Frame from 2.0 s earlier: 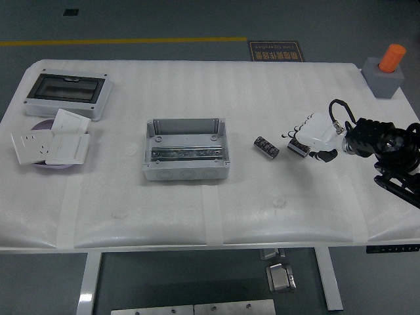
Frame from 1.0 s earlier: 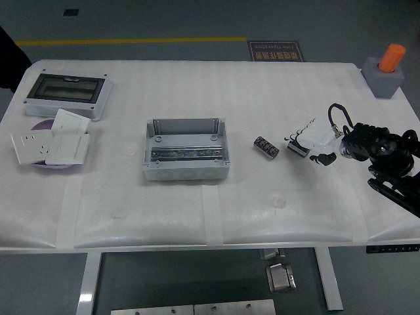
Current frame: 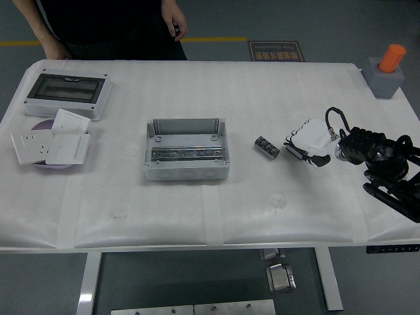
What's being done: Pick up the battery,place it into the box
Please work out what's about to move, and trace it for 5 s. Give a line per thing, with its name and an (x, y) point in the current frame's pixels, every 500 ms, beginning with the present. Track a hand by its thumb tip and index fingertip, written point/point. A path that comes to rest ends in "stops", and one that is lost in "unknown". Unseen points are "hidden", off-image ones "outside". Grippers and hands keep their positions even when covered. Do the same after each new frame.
dark cylindrical battery: (296, 151) (286, 137) (248, 110) (207, 111) (198, 146) (196, 161) stops
white five-fingered robot hand: (303, 157)/(284, 144) (293, 146)/(276, 128) (255, 122)/(242, 96) (211, 121)/(203, 87) (195, 148)/(195, 105) (205, 156)/(202, 105) (251, 146)/(230, 101) (273, 151)/(248, 127) (275, 152)/(249, 133) (276, 153)/(253, 135) (276, 154)/(248, 130)
human hand on the left: (70, 59)/(62, 66) (95, 56)/(87, 59) (117, 56)/(111, 59) (120, 58)/(112, 62) (120, 58)/(112, 62) (119, 53)/(113, 56) (98, 27)/(95, 30) (52, 7)/(48, 12) outside outside outside
human hand on the right: (173, 35)/(177, 40) (209, 56)/(215, 59) (230, 59)/(237, 62) (228, 59)/(236, 62) (228, 59)/(236, 62) (229, 59)/(237, 63) (213, 58)/(221, 63) (130, 51)/(137, 58) outside outside outside

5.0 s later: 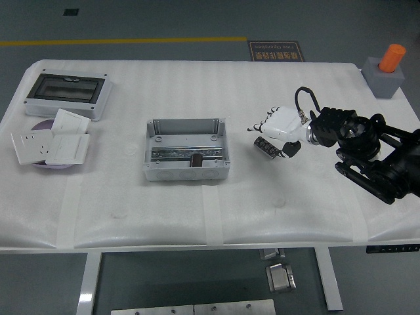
dark cylindrical battery: (266, 148) (266, 148) (266, 148) (266, 147) (263, 144) (246, 131) (198, 123) (199, 131) (192, 136) stops
white five-fingered robot hand: (276, 154)/(248, 130) (276, 158)/(248, 134) (277, 162)/(252, 138) (276, 158)/(254, 137) (272, 152)/(252, 133) (253, 143)/(236, 117) (204, 138)/(189, 105) (207, 144)/(196, 108) (214, 133)/(221, 79) (276, 94)/(299, 51) (327, 67)/(348, 43)

